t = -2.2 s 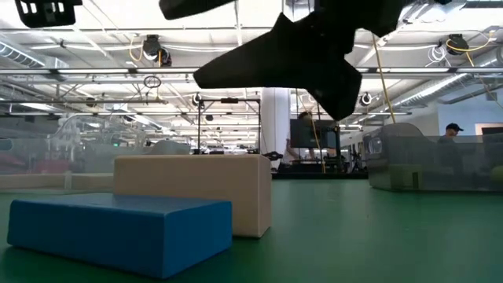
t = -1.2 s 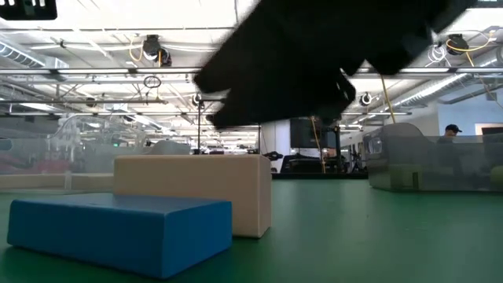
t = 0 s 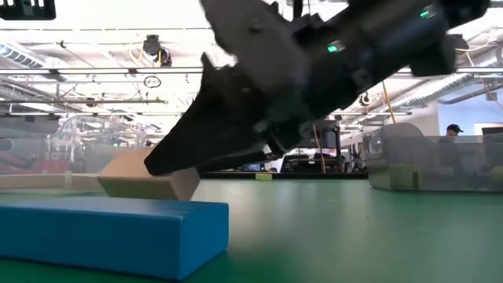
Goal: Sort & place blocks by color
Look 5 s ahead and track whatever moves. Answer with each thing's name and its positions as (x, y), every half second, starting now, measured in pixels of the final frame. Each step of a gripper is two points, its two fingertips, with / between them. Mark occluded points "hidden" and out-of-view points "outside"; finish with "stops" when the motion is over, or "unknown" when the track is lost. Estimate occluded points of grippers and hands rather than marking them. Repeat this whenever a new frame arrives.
beige wooden block: (149, 176) (140, 178) (133, 179) (147, 168) (194, 72) (204, 3) hidden hidden hidden (135, 57) (64, 109)
robot's left gripper: outside outside (86, 6)/outside (108, 19)/outside (136, 9)/outside outside outside outside outside (133, 82)/(144, 71) (55, 114)/(71, 112)
robot's right gripper: (160, 165)/(181, 170) (152, 173)/(179, 186) (154, 176)/(174, 181) (175, 170)/(182, 173) (221, 60)/(224, 64) outside outside outside (237, 17)/(243, 30) (294, 65)/(299, 75) (295, 87)/(310, 89)

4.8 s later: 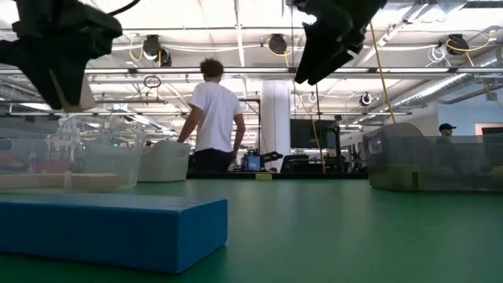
beige wooden block: (73, 90) (44, 149) (33, 172) stops
light green block: (264, 177) (264, 177) (264, 177) (264, 177) (264, 177) (264, 177) (266, 177) (266, 157) (262, 108) (258, 54) (267, 11)
robot's left gripper: (60, 109)/(74, 106) (53, 118)/(78, 115) (111, 92)/(132, 81) (156, 72)/(169, 63) (166, 65)/(177, 55) (159, 69)/(170, 60) (156, 71)/(167, 62) (155, 72)/(166, 63) (155, 72)/(166, 63) (157, 73)/(168, 63) (189, 33)/(192, 12)
robot's right gripper: (299, 81)/(310, 84) (291, 98)/(308, 98) (268, 108)/(284, 117) (267, 117)/(283, 128) (256, 141)/(272, 151) (258, 163)/(276, 169) (256, 173)/(272, 176) (268, 180)/(274, 181) (262, 149)/(267, 151) (252, 55)/(255, 60) (262, 6)/(264, 14)

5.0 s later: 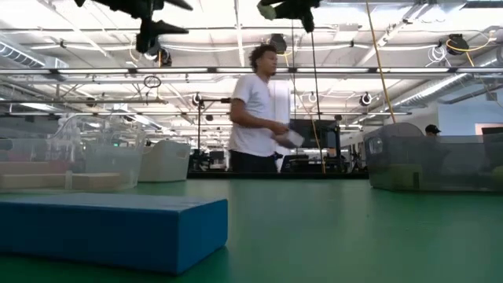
light green block: (267, 11) (339, 46) (414, 89) (461, 142) (463, 183) stops
robot's left gripper: (189, 33)/(192, 12) (186, 21)/outside (78, 54)/(88, 21) outside outside outside outside outside outside outside outside
robot's right gripper: (262, 6)/(264, 14) (329, 36)/(332, 48) (445, 96)/(452, 104) (450, 112)/(461, 122) (446, 111)/(458, 124) (437, 107)/(452, 122) (429, 104)/(450, 121) stops

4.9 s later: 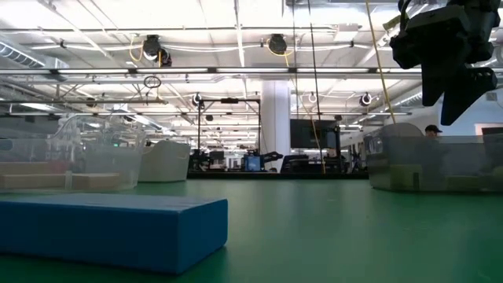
blue cylinder block: hidden hidden hidden hidden hidden hidden hidden hidden (30, 91) (118, 65) hidden
robot's left gripper: outside outside outside outside outside outside outside outside outside (86, 88)/(73, 80) (229, 18)/(232, 8)
robot's right gripper: (429, 103)/(446, 120) (419, 105)/(436, 120) (419, 105)/(436, 120) (419, 105)/(436, 120) (419, 105)/(436, 120) (416, 106)/(433, 120) (416, 106)/(433, 120) (416, 106)/(433, 120) (413, 103)/(429, 119) (346, 26)/(350, 65) outside/(305, 18)

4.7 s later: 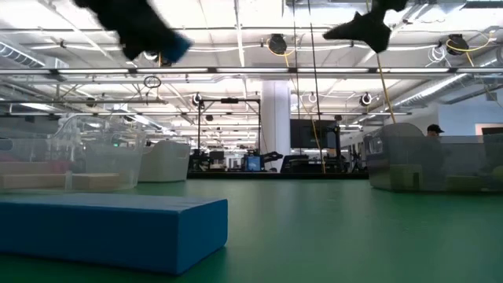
blue cylinder block: (176, 47) hidden hidden (244, 1) (244, 7) (243, 16) stops
robot's left gripper: (176, 54)/(174, 46) (240, 8)/outside outside outside (249, 10)/outside (249, 16)/(251, 9) (246, 19)/(249, 15) (243, 25)/(247, 23) (244, 19)/(247, 18) stops
robot's right gripper: outside/(326, 37) outside/(293, 20) outside outside/(254, 13) outside/(254, 13) outside/(252, 21) outside/(248, 34) outside/(250, 30) (244, 1)/(247, 36) outside/(245, 34) (225, 2)/(228, 34)

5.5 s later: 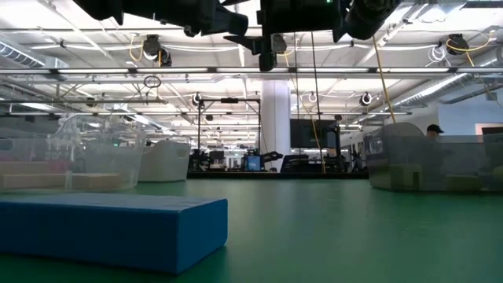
blue cylinder block: (238, 24) (236, 25) (234, 26) (234, 27) (235, 28) (237, 26) (240, 17) (242, 18) (241, 32) (248, 41) (257, 50)
robot's left gripper: (243, 28)/(246, 26) (241, 34)/(245, 32) (239, 27)/(242, 26) (238, 33)/(242, 32) (239, 31)/(243, 29) (243, 28)/(246, 27) (245, 19)/(248, 18) (248, 21)/(250, 18) (246, 37)/(248, 37) (245, 39)/(247, 39) (240, 46)/(245, 45)
robot's right gripper: (223, 5)/(226, 33) (226, 17)/(229, 39) (226, 13)/(229, 38) (226, 12)/(228, 39) (227, 15)/(229, 36) (226, 10)/(226, 35) (225, 3)/(224, 26) outside/(225, 22) (226, 16)/(225, 34) (226, 20)/(225, 37) (239, 36)/(238, 52)

